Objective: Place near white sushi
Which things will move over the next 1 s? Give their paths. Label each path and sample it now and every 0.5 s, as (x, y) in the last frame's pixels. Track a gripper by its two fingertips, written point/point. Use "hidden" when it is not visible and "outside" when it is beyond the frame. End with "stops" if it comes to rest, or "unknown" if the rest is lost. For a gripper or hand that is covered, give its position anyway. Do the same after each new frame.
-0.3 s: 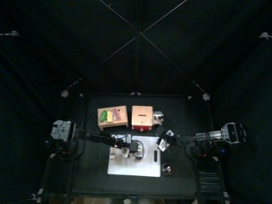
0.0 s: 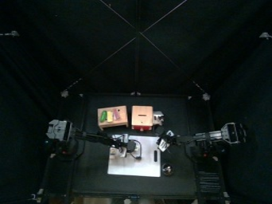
left gripper: (137, 148)/(136, 151) (125, 152)/(125, 155) (122, 152)/(122, 154)

